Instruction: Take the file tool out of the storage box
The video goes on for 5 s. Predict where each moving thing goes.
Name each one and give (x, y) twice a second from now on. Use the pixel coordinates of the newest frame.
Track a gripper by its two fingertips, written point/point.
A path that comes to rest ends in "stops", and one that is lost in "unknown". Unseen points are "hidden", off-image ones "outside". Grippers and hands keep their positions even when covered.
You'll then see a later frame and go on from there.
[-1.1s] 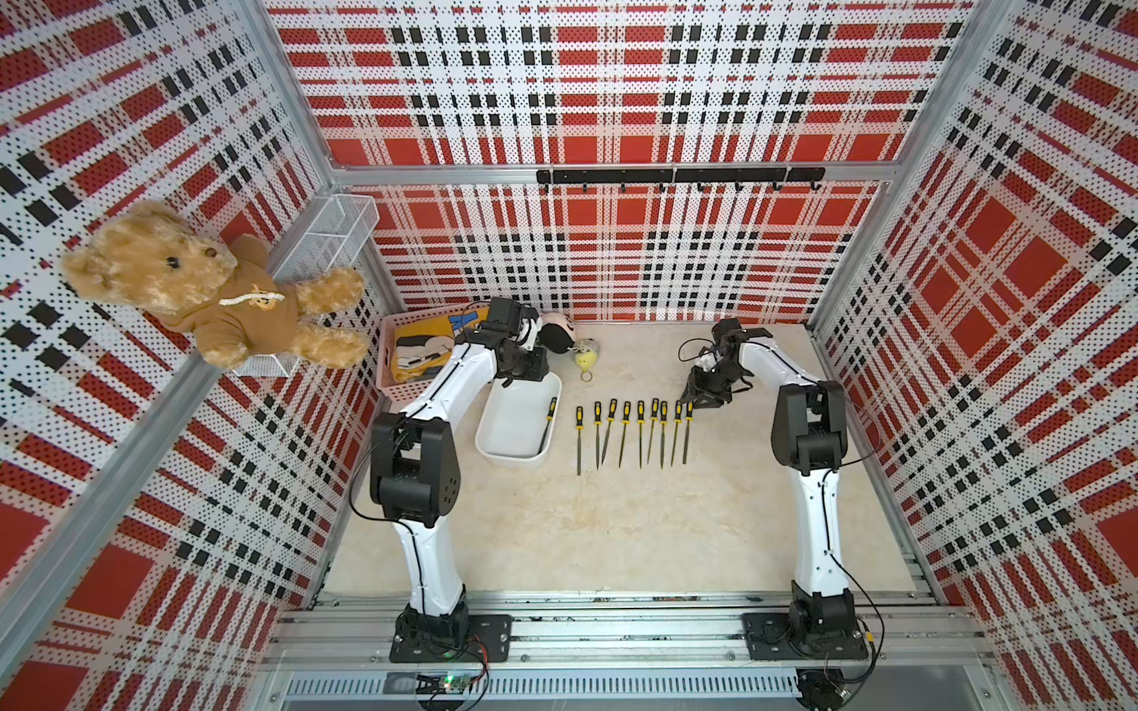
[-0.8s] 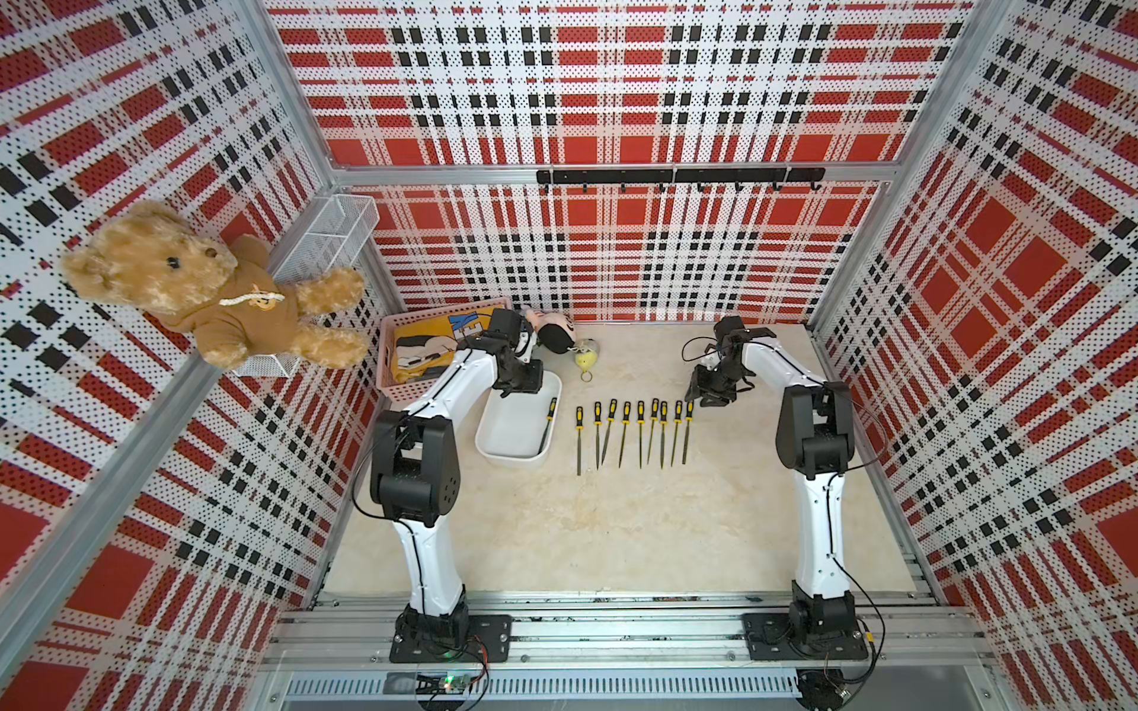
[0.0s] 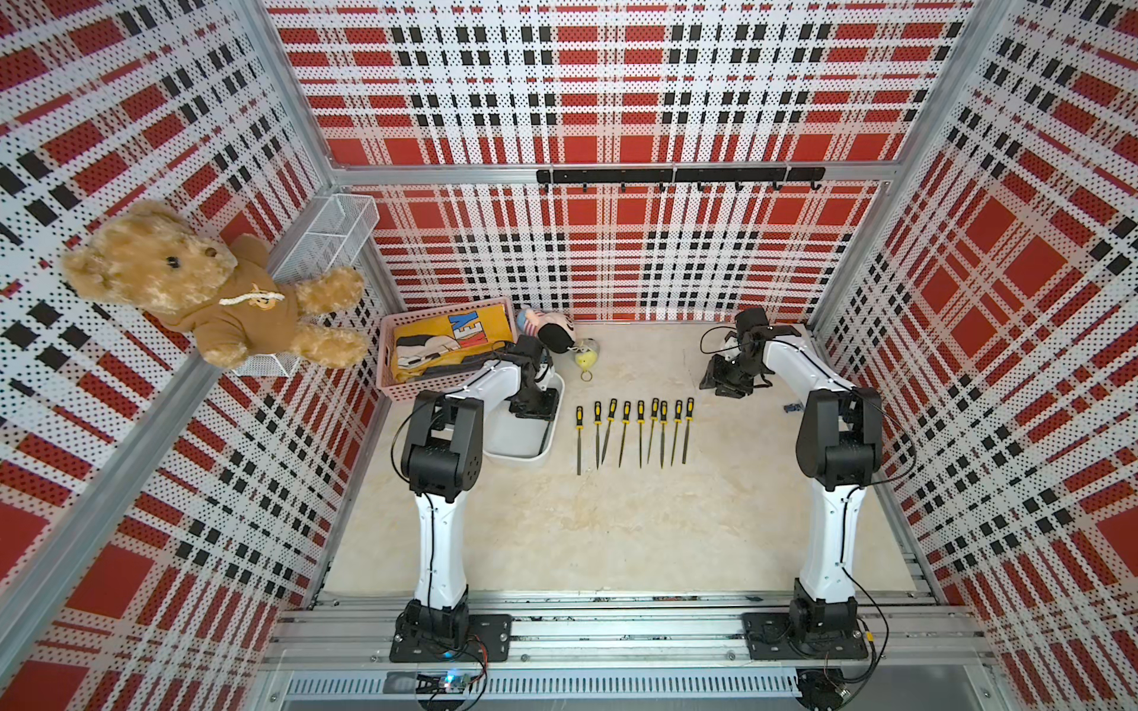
file with black and yellow handle: (546, 425) (533, 426) (530, 423) (558, 366) (573, 362) (574, 370) (609, 389) (693, 419) (708, 437) (702, 435) (697, 432)
robot's left gripper: (539, 416)/(557, 418) (535, 412)/(537, 412) (535, 401)/(539, 401) (568, 341)/(571, 341) (577, 348)/(578, 348) (579, 351)/(580, 351) (534, 348)/(564, 347) (515, 348)/(551, 347) (515, 351)/(551, 350) (513, 357)/(549, 356) (505, 355)/(542, 353)
robot's right gripper: (701, 386)/(717, 393) (699, 388)/(715, 395) (689, 369)/(704, 377) (621, 337)/(627, 341) (586, 327)/(589, 329) (577, 338)/(577, 339) (632, 339)/(636, 341) (707, 386)/(715, 389) (709, 408)/(716, 410) (703, 412)/(710, 414) (695, 402)/(710, 407)

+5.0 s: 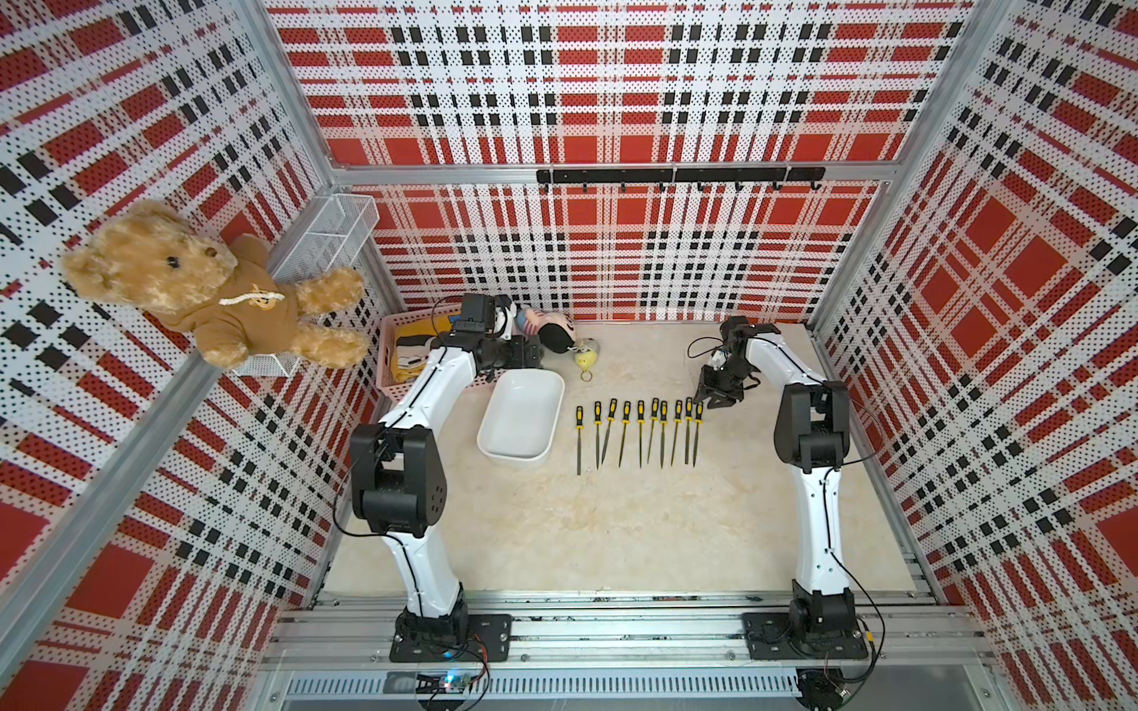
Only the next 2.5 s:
robot's left gripper: (505, 355)/(542, 353) (455, 347)/(497, 338) (418, 407)/(461, 391) (424, 419)/(468, 405) stops
robot's right gripper: (695, 402)/(710, 407) (706, 371)/(736, 380) (732, 366)/(774, 373) (762, 410)/(807, 419) (746, 417)/(790, 420) (745, 415)/(789, 417)

